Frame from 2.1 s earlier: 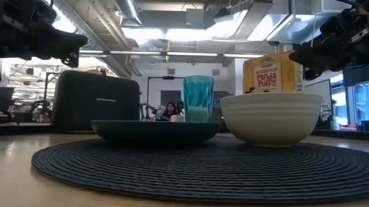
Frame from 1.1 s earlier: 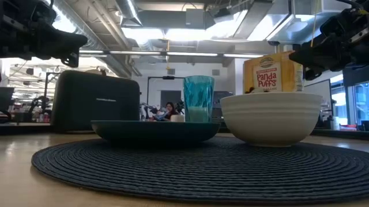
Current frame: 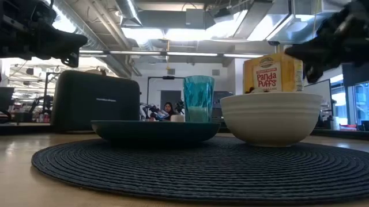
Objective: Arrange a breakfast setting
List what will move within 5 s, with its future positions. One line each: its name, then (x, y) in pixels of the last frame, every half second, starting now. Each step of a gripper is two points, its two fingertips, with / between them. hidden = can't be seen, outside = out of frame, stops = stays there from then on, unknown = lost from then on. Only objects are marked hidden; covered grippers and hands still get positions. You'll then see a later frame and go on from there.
yellow cereal box: (273, 94) (273, 94) (273, 94) (273, 94) (273, 94) (273, 94) (273, 94) (273, 94) (273, 94) (273, 94) (265, 32)
robot's left gripper: (85, 40)/(85, 40) (87, 40)/(87, 40) outside outside outside outside (149, 1)/outside (157, 3)/outside (155, 13)/(158, 6) (161, 28)/(165, 23) (172, 14)/(176, 7)
robot's right gripper: (284, 54)/(284, 54) (280, 61)/(280, 61) (280, 27)/(280, 30) (263, 11)/(264, 16) (263, 1)/(265, 6) (271, 14)/(284, 19) (266, 25)/(281, 31) (275, 49)/(289, 53) (272, 61)/(284, 66) (276, 74)/(276, 74) (275, 20)/(275, 20)

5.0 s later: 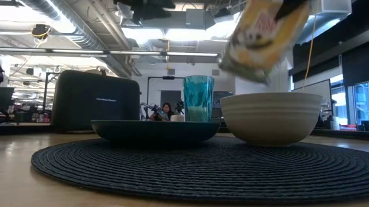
yellow cereal box: (265, 32) (249, 0) (235, 0) (225, 0) (225, 0) hidden hidden hidden (245, 0) (258, 0) (262, 10)
robot's left gripper: (172, 14)/(176, 7) outside outside outside outside outside outside outside outside outside outside
robot's right gripper: (275, 20)/(275, 20) outside outside outside outside outside outside outside outside outside/(294, 2) (306, 8)/(296, 20)

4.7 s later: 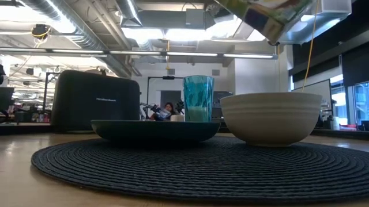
yellow cereal box: (261, 0) (262, 17) (275, 36) (285, 53) (285, 58) (286, 50) (285, 47) (283, 42) (280, 35) (283, 35) (284, 36)
robot's right gripper: outside/(297, 5) (309, 24)/(297, 33) (316, 45)/(300, 47) (319, 57)/(303, 57) (317, 55)/(302, 54) (317, 51)/(301, 49) (304, 48)/(289, 44) (302, 45)/(288, 41) (300, 39)/(286, 34) stops

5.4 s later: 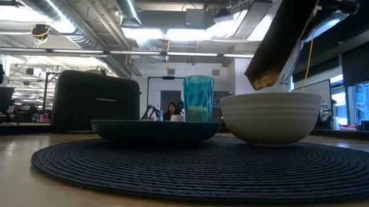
yellow cereal box: (284, 36) (283, 38) (284, 39) (285, 39) (283, 37) (284, 31) (285, 23) (268, 0) hidden hidden (231, 0)
robot's right gripper: (301, 39)/(287, 35) (301, 40)/(287, 36) (305, 41)/(290, 37) (305, 41)/(290, 37) (307, 42)/(292, 38) (316, 37)/(301, 34) (323, 33)/(308, 32) (291, 4)/(284, 9) outside (251, 0)/(249, 12) (245, 15)/(242, 24)

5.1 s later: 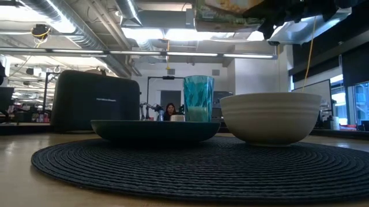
yellow cereal box: (231, 0) (225, 0) (226, 7) (249, 33) (262, 75) (265, 85) (270, 89) stops
robot's left gripper: outside outside outside outside (177, 9)/(183, 1) (165, 25)/(170, 19) (161, 23)/(166, 17) (170, 15)/(176, 9) (174, 10)/(182, 1) (136, 34)/(144, 31) (104, 62)/(108, 61)
robot's right gripper: (244, 15)/(242, 25) outside/(242, 5) outside (257, 10)/(257, 10) (268, 50)/(268, 50) (271, 66)/(272, 66) (272, 45)/(277, 51) (272, 17)/(276, 24) (272, 0)/(272, 12) outside outside/(251, 5)

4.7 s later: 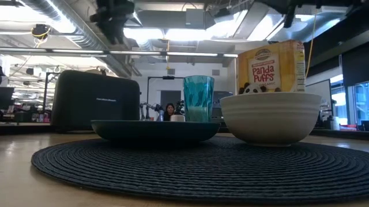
bagel half: (95, 84) (95, 84) (107, 64) (119, 45) (131, 25) (155, 73) hidden hidden hidden hidden hidden
robot's left gripper: (116, 44)/(122, 44) (98, 68)/(102, 68) (92, 75)/(94, 75) (103, 53)/(103, 53) (125, 20)/(125, 20) (146, 69)/(146, 69) (151, 104)/(152, 102) (121, 87)/(125, 78) (10, 35)/outside outside outside
robot's right gripper: outside/(260, 1) outside/(249, 5) outside/(250, 7) outside/(250, 10) outside/(250, 11) outside/(250, 10) outside/(253, 5) stops

